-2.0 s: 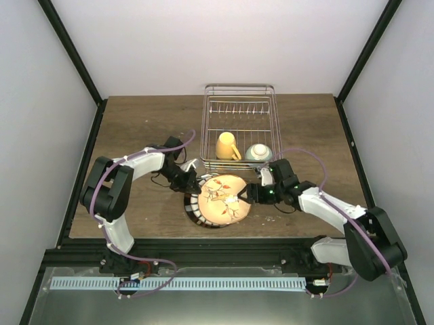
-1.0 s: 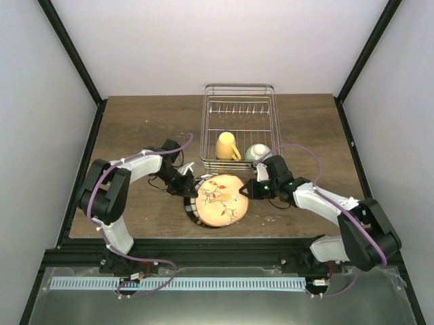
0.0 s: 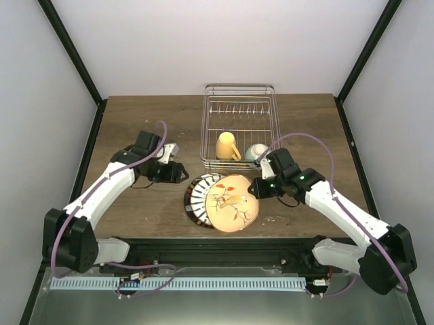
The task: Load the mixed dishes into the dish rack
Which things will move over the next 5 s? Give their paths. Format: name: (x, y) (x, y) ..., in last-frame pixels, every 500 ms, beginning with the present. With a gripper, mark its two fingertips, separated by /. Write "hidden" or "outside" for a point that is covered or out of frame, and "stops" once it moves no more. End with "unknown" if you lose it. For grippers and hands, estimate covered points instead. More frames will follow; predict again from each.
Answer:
orange plate with bird pattern: (232, 203) (238, 179) (246, 139) (253, 112) (260, 98) (265, 94) (264, 93) (264, 100) (262, 107) hidden hidden
robot's left gripper: (175, 177)/(188, 177) (171, 170)/(185, 170) (173, 171)/(187, 170) (174, 168)/(188, 168) (174, 167)/(188, 166) (174, 166)/(188, 166) (175, 165)/(189, 165) (176, 165)/(190, 165) (176, 165)/(190, 165) (176, 166)/(189, 165) (166, 158)/(186, 155)
robot's right gripper: (249, 190)/(250, 190) (255, 168)/(256, 167) (263, 128)/(264, 128) (268, 102)/(269, 102) (265, 93)/(266, 92) (271, 89)/(272, 89) (270, 82)/(271, 82) (266, 93)/(267, 93) (266, 100)/(267, 100) (258, 107)/(273, 107) (275, 87)/(306, 96)

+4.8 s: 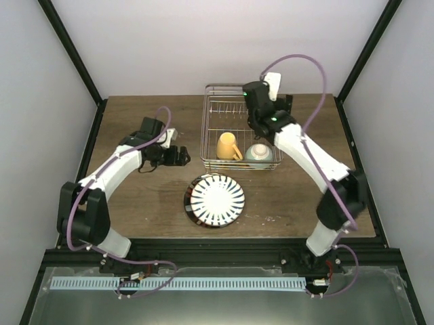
white plate with blue stripes: (217, 200) (217, 200) (217, 200) (218, 200) (221, 200) (225, 201) (228, 202) (226, 199) (227, 200) (233, 181) (236, 156)
robot's left gripper: (169, 160)/(190, 159) (167, 161)/(186, 158) (185, 190)/(202, 186) (188, 195)/(204, 191) (195, 198)/(209, 196) (200, 199)/(200, 199) (202, 199)/(203, 199) (201, 199)/(202, 199) (201, 199)/(210, 198) (186, 193)/(200, 195) (171, 171)/(187, 172)
robot's right gripper: (261, 92)/(289, 96) (262, 135)/(287, 141) (242, 180)/(264, 186) (239, 184)/(258, 188) (239, 185)/(255, 189) (237, 189)/(254, 193) (240, 201)/(256, 205) (241, 193)/(243, 194) (242, 190)/(244, 190) (251, 193)/(252, 193) (248, 159)/(250, 159)

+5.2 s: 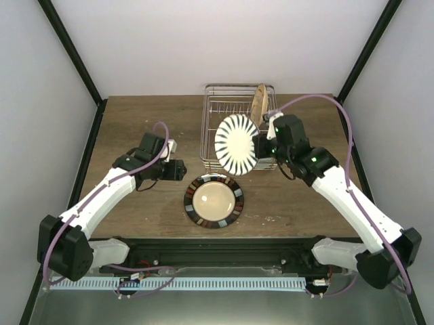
white plate with blue stripes: (237, 144) (246, 97) (245, 92) hidden hidden hidden (248, 107) stops
beige plate with dark patterned rim: (214, 200) (214, 200) (214, 200) (214, 200) (214, 200) (214, 200) (214, 200) (214, 200) (214, 200) (214, 200) (223, 206)
robot's left gripper: (170, 170)/(186, 171) (171, 172)/(187, 173) (170, 170)/(186, 171) (169, 169)/(185, 170) (169, 169)/(185, 171) (169, 170)/(185, 171) (170, 171)/(186, 173) (171, 187)/(186, 188) (177, 192)/(192, 192) (189, 192)/(197, 193) (204, 201)/(205, 201)
robot's right gripper: (254, 138)/(256, 138) (258, 95)/(260, 94) (252, 90)/(254, 89) (249, 92)/(250, 92) (246, 97)/(248, 97) (245, 104)/(247, 104) (239, 99)/(253, 98) (264, 106)/(281, 108) (263, 173)/(278, 174) (245, 190)/(259, 190) (243, 194)/(257, 194)

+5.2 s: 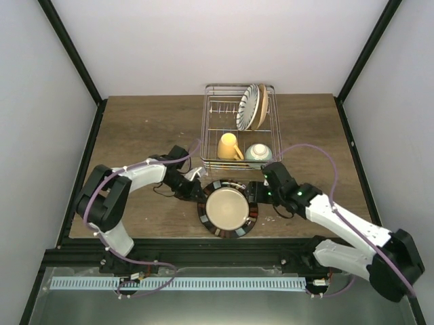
beige plate with dark patterned rim: (228, 209) (225, 208) (223, 205) (225, 205) (227, 203) (227, 199) (222, 192) (220, 189) (209, 186) stops
robot's left gripper: (204, 202)/(205, 202) (203, 198)/(203, 198) (202, 195)/(203, 195) (204, 195)/(205, 195) (204, 192)/(204, 192) (205, 186)/(205, 186) (205, 172)/(206, 172) (204, 169)/(205, 169) (195, 165)/(204, 166) (191, 161)/(202, 163) (187, 160)/(199, 162)
robot's right gripper: (245, 190)/(262, 192) (248, 199)/(264, 202) (247, 203)/(261, 205) (239, 193)/(249, 193) (236, 192)/(242, 191) (238, 191)/(243, 191) (238, 190)/(241, 191) (238, 190)/(240, 191) (231, 186)/(231, 186) stops

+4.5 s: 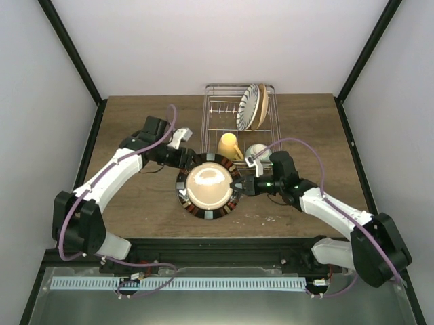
beige plate with dark patterned rim: (209, 186) (210, 185) (211, 159) (212, 133) (216, 113) (218, 97) (220, 87) (227, 92) (228, 96) (229, 99) (229, 105)
robot's left gripper: (190, 161)/(202, 163) (187, 160)/(199, 162) (177, 153)/(192, 156) (165, 143)/(183, 145) (166, 144)/(183, 146) (167, 147)/(184, 149) (167, 151)/(184, 152) (168, 152)/(184, 153) stops
robot's right gripper: (231, 185)/(231, 185) (230, 185)/(230, 185) (231, 185)/(232, 185) (231, 140)/(232, 140) (239, 119)/(239, 119) (240, 97)/(241, 97) (232, 93)/(233, 93) (240, 93)/(241, 93) (238, 99)/(238, 99) (236, 104)/(237, 104) (233, 114)/(234, 114)

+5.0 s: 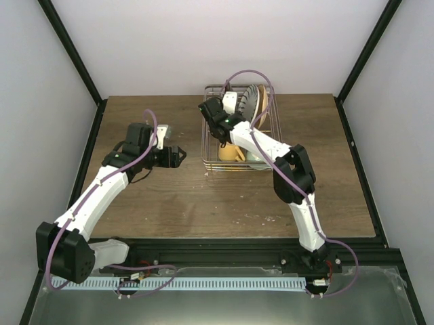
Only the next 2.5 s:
robot's left gripper: (170, 153)/(186, 155) (170, 154)/(186, 155) (165, 133)/(183, 134) (154, 118)/(175, 117) (148, 132)/(172, 130) (149, 135)/(173, 132)
robot's right gripper: (232, 114)/(234, 114) (226, 119)/(235, 120) (239, 93)/(268, 95) (282, 109)/(307, 117) (282, 119)/(306, 126) (282, 127)/(305, 133)

